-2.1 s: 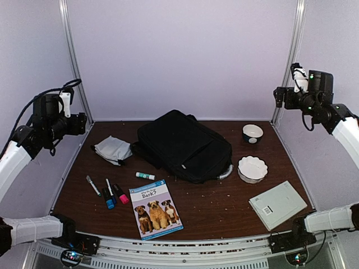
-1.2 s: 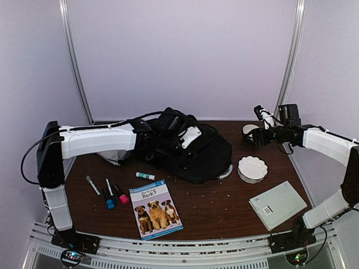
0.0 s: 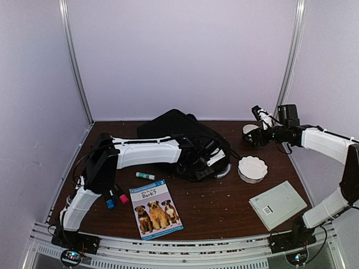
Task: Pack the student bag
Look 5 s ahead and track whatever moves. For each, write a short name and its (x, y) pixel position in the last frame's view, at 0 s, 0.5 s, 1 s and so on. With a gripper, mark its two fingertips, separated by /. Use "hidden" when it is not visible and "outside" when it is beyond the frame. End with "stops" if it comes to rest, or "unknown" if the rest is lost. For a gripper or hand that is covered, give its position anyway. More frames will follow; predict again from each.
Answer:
robot's left gripper: (206, 170)/(206, 170) (183, 143)/(183, 143) (177, 140)/(177, 141) (172, 136)/(173, 138) (172, 132)/(181, 145) (177, 136)/(182, 144) (169, 138)/(178, 151) (153, 146)/(167, 158) (165, 164)/(175, 175) (178, 163)/(187, 174) (179, 166)/(187, 177)
robot's right gripper: (243, 137)/(254, 132) (237, 148)/(243, 137) (211, 145)/(216, 130) (205, 133)/(206, 131) (208, 136)/(208, 135) (210, 144)/(211, 142) (210, 152)/(212, 146) (222, 161)/(226, 149) (265, 171)/(271, 160) (286, 193)/(294, 177) (294, 202)/(300, 190)

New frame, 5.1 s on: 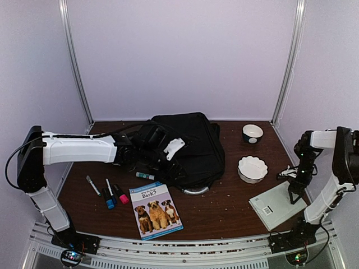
pale green wrapped notebook: (278, 205) (272, 207) (258, 213) (244, 216) (230, 218) (216, 220) (215, 220) (215, 220) (215, 220) (215, 220) (212, 214)
robot's left gripper: (179, 166)/(187, 177) (180, 165)/(188, 176) (177, 167)/(185, 178) (177, 167)/(185, 178) (180, 165)/(188, 175) (171, 164)/(182, 173) (163, 181)/(173, 187) (173, 204)/(178, 214) (186, 199)/(184, 214) (191, 201)/(187, 215) (190, 190)/(187, 203)
robot's right gripper: (294, 203)/(300, 192) (288, 205)/(292, 194) (261, 202)/(263, 187) (286, 210)/(285, 190) (280, 207)/(277, 188) (226, 195)/(223, 176) (228, 176)/(235, 159) (230, 211)/(238, 200) (227, 217)/(235, 208) (224, 215)/(232, 210) (224, 214)/(230, 210)

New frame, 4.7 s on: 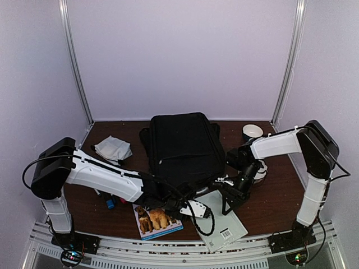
pale green wrapped notebook: (215, 220) (209, 209) (204, 202) (201, 198) (200, 199) (204, 190) (207, 161) (207, 150) (207, 146) stops
robot's left gripper: (192, 199)/(188, 212) (187, 179)/(186, 192) (171, 164)/(177, 178) (170, 190)/(179, 193) (177, 196)/(184, 196) (172, 181)/(180, 184) (169, 145)/(179, 147) (183, 138)/(189, 139) (182, 140)/(187, 140) (182, 141)/(188, 141) (189, 142)/(192, 142)
robot's right gripper: (224, 215)/(231, 211) (222, 209)/(228, 205) (210, 192)/(218, 190) (209, 192)/(218, 191) (210, 195)/(213, 195) (214, 183)/(216, 183) (218, 148)/(219, 147) (217, 141)/(218, 141) (218, 140)/(219, 140) (218, 139)/(219, 139) (218, 136)/(218, 136)

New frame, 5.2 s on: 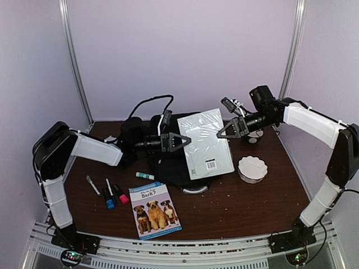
black backpack: (185, 150) (185, 150) (185, 150) (185, 150) (185, 150) (185, 150) (185, 150) (185, 150) (185, 149) (186, 147) (185, 139)
pale green wrapped notebook: (206, 144) (206, 142) (205, 137) (204, 134) (209, 132) (237, 118) (245, 120) (247, 122) (247, 123) (248, 135) (236, 152)
robot's left gripper: (190, 141)/(191, 141) (189, 140)/(189, 140) (187, 132)/(187, 132) (187, 130)/(187, 129) (181, 132)/(183, 130) (176, 143)/(184, 149) (189, 169)/(193, 182) (191, 174)/(195, 186) (192, 173)/(193, 176) (195, 162)/(195, 162) (188, 125)/(188, 125)
robot's right gripper: (218, 136)/(218, 136) (220, 132)/(221, 133) (223, 142)/(225, 144) (220, 143)/(221, 144) (222, 141)/(222, 142) (248, 126)/(249, 128) (259, 128)/(260, 129) (258, 130)/(260, 132) (258, 131)/(259, 132) (261, 140)/(262, 141) (257, 156)/(258, 158)

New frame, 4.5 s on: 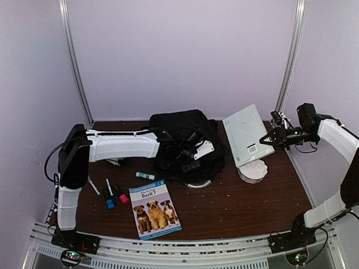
black backpack: (186, 146) (185, 139) (185, 135) (188, 138) (189, 142) (189, 143) (189, 144) stops
pale green wrapped notebook: (248, 136) (235, 153) (221, 162) (206, 155) (198, 149) (197, 151) (197, 154) (196, 156) stops
robot's left gripper: (195, 159)/(195, 159) (188, 124)/(188, 124) (195, 116)/(195, 116) (200, 124)/(200, 124) (199, 125)/(199, 125) (199, 130)/(199, 130) stops
robot's right gripper: (261, 141)/(262, 143) (256, 157)/(257, 159) (237, 166)/(238, 168) (221, 157)/(223, 160) (207, 150)/(208, 154) (205, 155)/(211, 164) (214, 155)/(225, 161) (222, 164)/(223, 163) (212, 183)/(211, 175) (206, 180)/(206, 170) (204, 177)/(203, 170)

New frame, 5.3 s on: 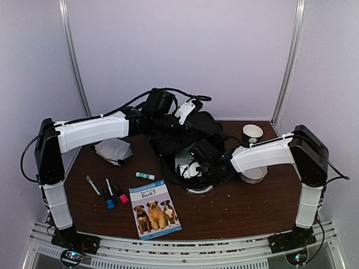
pale green wrapped notebook: (191, 150) (189, 141) (189, 140) (189, 140) (189, 141) hidden hidden hidden hidden hidden hidden
robot's left gripper: (198, 132)/(198, 132) (198, 133)/(198, 133) (198, 132)/(198, 132) (198, 133)/(198, 133) (199, 137)/(199, 137) (191, 155)/(197, 162) (155, 164)/(165, 168) (129, 189)/(142, 189) (123, 203)/(135, 200) (128, 207)/(138, 203) (135, 208)/(144, 203)
robot's right gripper: (200, 169)/(200, 165) (198, 161)/(198, 157) (199, 159)/(198, 156) (204, 162)/(203, 155) (214, 188)/(214, 179) (215, 202)/(215, 194) (197, 197)/(198, 189) (179, 202)/(181, 196) (167, 209)/(169, 204) (166, 210)/(167, 208) (167, 209)/(168, 208)

